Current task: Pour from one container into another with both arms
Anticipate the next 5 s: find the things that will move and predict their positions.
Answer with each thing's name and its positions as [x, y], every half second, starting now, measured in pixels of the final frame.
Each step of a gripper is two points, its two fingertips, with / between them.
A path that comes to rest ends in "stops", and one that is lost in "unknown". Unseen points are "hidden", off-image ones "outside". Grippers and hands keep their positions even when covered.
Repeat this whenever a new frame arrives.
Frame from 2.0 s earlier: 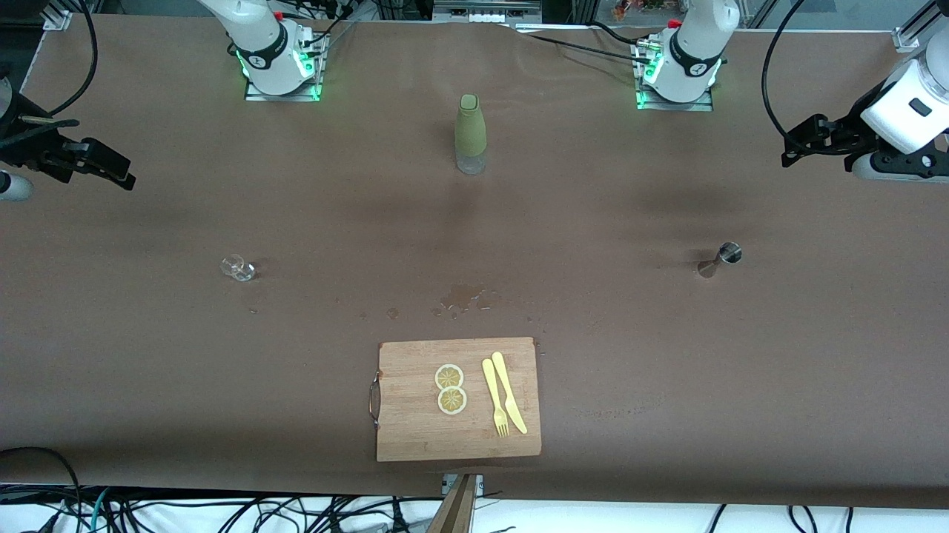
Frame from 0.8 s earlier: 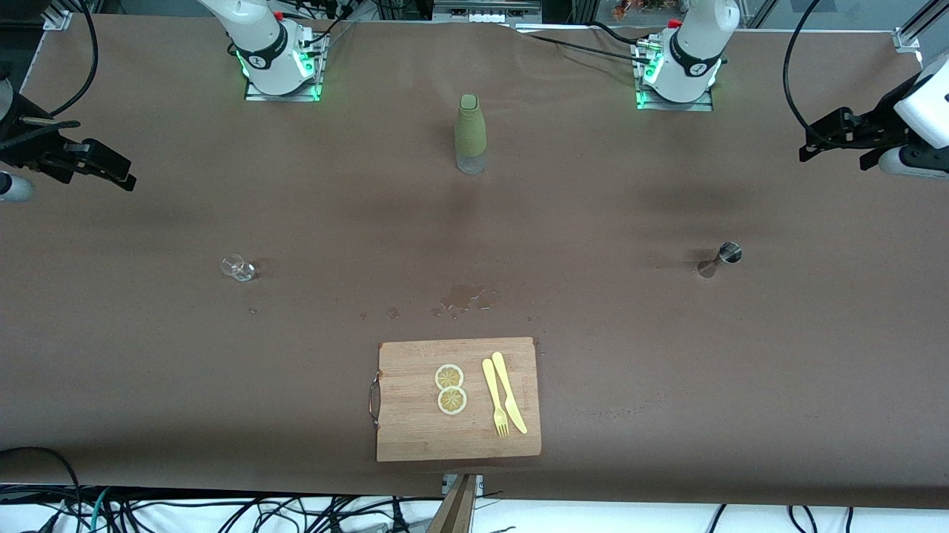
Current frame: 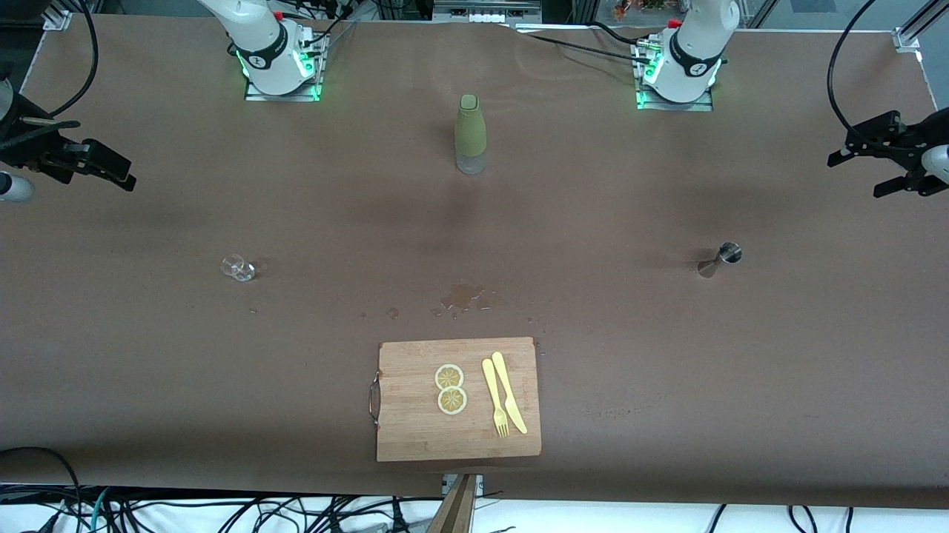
robot's left gripper: [830, 163]/[872, 191] [828, 173]/[855, 212] [812, 185]/[831, 228] [802, 201]/[815, 246] [776, 221]/[786, 264] [752, 231]/[763, 272] [739, 238]/[750, 276] [720, 245]/[732, 282] [699, 248]/[709, 285] [696, 258]/[701, 278] [698, 269]/[699, 272]
robot's right gripper: [71, 179]/[130, 186] [77, 179]/[135, 186] [95, 185]/[154, 182] [103, 206]/[156, 180] [115, 227]/[149, 187] [133, 253]/[149, 210] [162, 270]/[167, 227] [199, 286]/[202, 245] [219, 290]/[222, 252] [231, 292]/[233, 254] [243, 297]/[245, 259]

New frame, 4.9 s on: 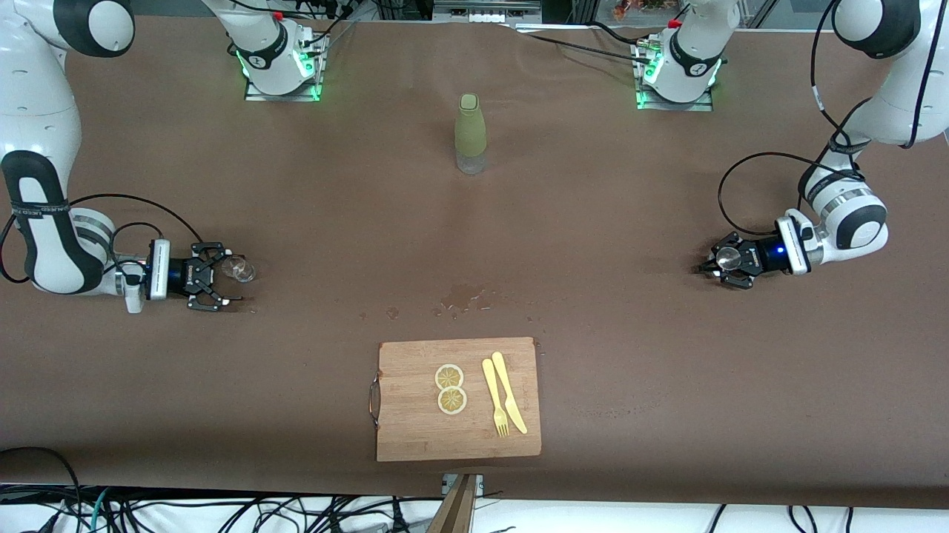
small clear glass: [239, 268] [241, 275] [243, 279] [250, 286] [268, 298] [309, 303] [348, 300] [382, 288] [415, 276] [442, 268] [453, 265]
metal jigger: [719, 262] [708, 264] [687, 269] [647, 278] [597, 283] [552, 279] [508, 272] [483, 270] [468, 274] stops
robot's left gripper: [698, 269]/[699, 272] [690, 268]/[691, 272] [665, 274]/[665, 278] [622, 285]/[623, 289] [572, 291]/[573, 295] [538, 287]/[539, 291] [492, 274]/[492, 278] [466, 273]/[467, 277] [452, 277]/[452, 281] [445, 278]/[446, 282] [445, 280]/[445, 283]
robot's right gripper: [241, 296]/[243, 258] [245, 296]/[247, 263] [248, 290]/[249, 270] [255, 292]/[255, 272] [278, 306]/[277, 285] [308, 314]/[307, 292] [353, 306]/[356, 284] [379, 298]/[385, 276] [406, 282]/[413, 261] [416, 274]/[424, 253] [422, 269]/[429, 248]

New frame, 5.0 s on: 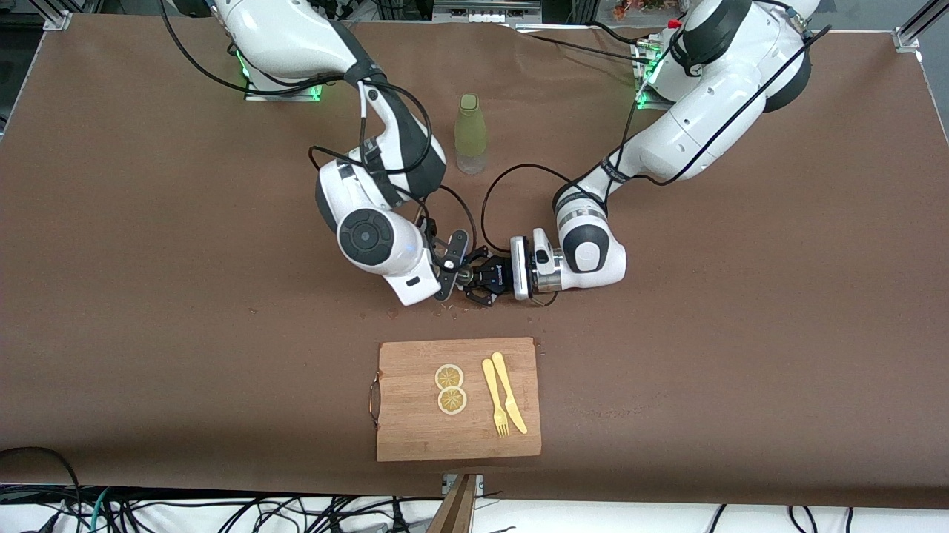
small clear glass: [452, 265] [457, 263] [462, 262] [464, 262] [466, 262] [463, 264] [455, 268] [443, 273] [381, 278] [319, 284] [269, 288]
metal jigger: [464, 278] [463, 279] [462, 280] [461, 280] [461, 280] [461, 280] [460, 280] [462, 280] [516, 291] [569, 302] [621, 307]
robot's left gripper: [445, 279]/[445, 283] [445, 281]/[445, 284] [443, 281]/[443, 285] [442, 281]/[442, 284] [441, 280]/[441, 284] [441, 281]/[441, 285] [441, 283]/[441, 286] [440, 283]/[440, 287] [452, 301]/[453, 305] [512, 321]/[513, 325] [612, 310]/[612, 314]
robot's right gripper: [421, 269]/[429, 248] [428, 264]/[435, 243] [427, 268]/[435, 247] [424, 271]/[432, 251] [428, 271]/[436, 250] [425, 272]/[433, 252] [426, 274]/[433, 254] [421, 283]/[431, 262] [382, 306]/[389, 283] [318, 309]/[319, 284] [278, 298]/[276, 275]

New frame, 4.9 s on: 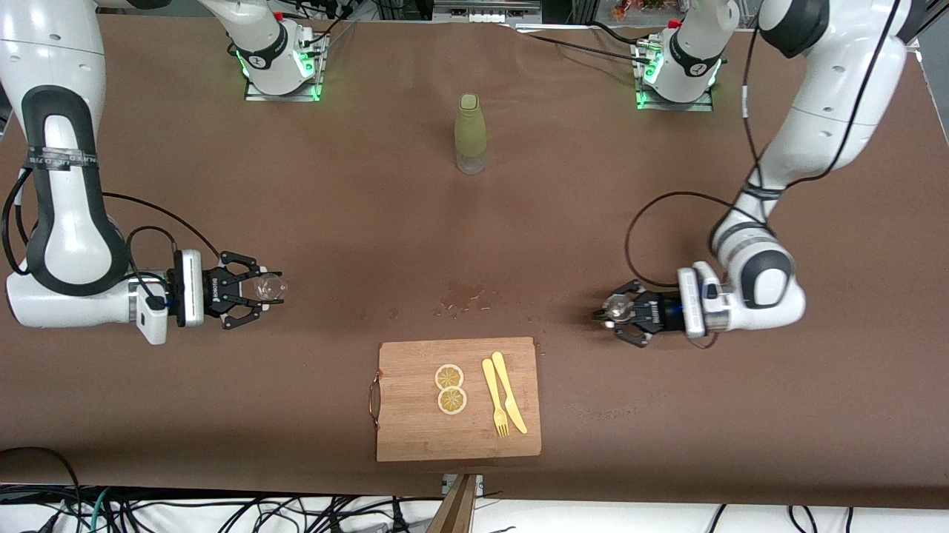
small clear glass: [270, 289] [263, 286] [257, 283] [253, 282] stops
metal jigger: [611, 311] [659, 295] [707, 278] [730, 269] [725, 267] stops
robot's left gripper: [592, 315]/[593, 319] [668, 294]/[668, 298] [719, 277]/[720, 281] [704, 270]/[705, 273] [700, 267]/[700, 271] [695, 266]/[696, 270] [693, 262]/[694, 273] [693, 258]/[695, 276] [701, 250]/[706, 288] [730, 245]/[734, 283] [783, 237]/[790, 278]
robot's right gripper: [281, 299]/[280, 276] [276, 295]/[273, 274] [271, 292]/[267, 272] [262, 294]/[259, 275] [256, 299]/[253, 274] [231, 302]/[227, 265] [178, 298]/[177, 257] [159, 294]/[168, 250] [155, 286]/[179, 243] [164, 272]/[204, 237] [146, 236]/[199, 219]

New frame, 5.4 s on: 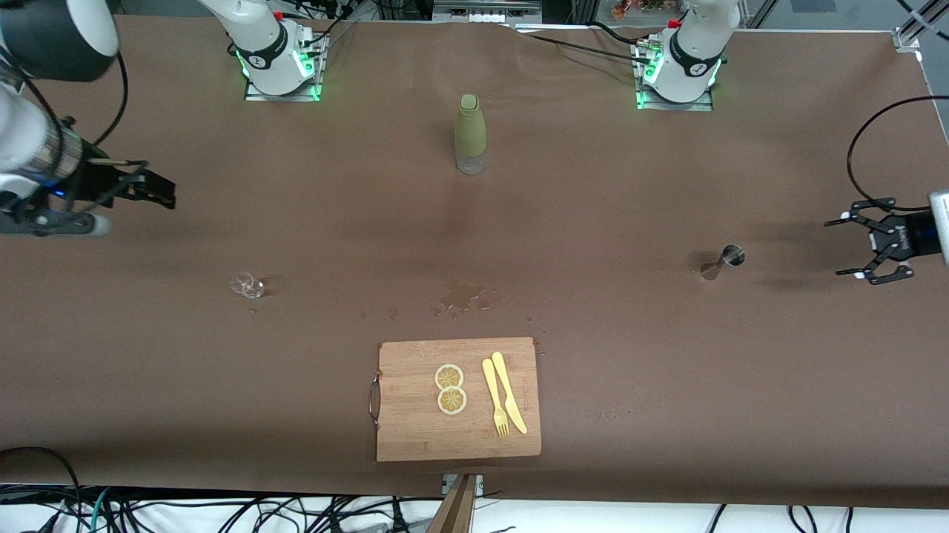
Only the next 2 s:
robot's left gripper: [825, 228]/[835, 272] [859, 206]/[878, 251] [829, 207]/[860, 243] [807, 208]/[851, 224] [800, 197]/[853, 206]
robot's right gripper: [112, 202]/[169, 204] [58, 176]/[121, 183] [51, 176]/[111, 184] [57, 176]/[117, 183] [61, 178]/[121, 184]

